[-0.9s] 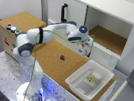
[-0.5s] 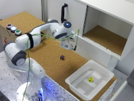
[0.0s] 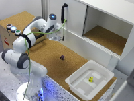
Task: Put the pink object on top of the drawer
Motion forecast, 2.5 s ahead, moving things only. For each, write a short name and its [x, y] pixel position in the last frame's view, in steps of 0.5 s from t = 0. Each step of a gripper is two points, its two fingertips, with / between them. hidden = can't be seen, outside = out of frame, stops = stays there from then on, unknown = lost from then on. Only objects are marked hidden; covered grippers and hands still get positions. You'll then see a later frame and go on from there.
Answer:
gripper: [53, 33]/[50, 33] [42, 28]/[39, 28] [34, 23]/[31, 23] [28, 25]/[25, 25] [28, 23]/[23, 24] [29, 22]/[22, 24]

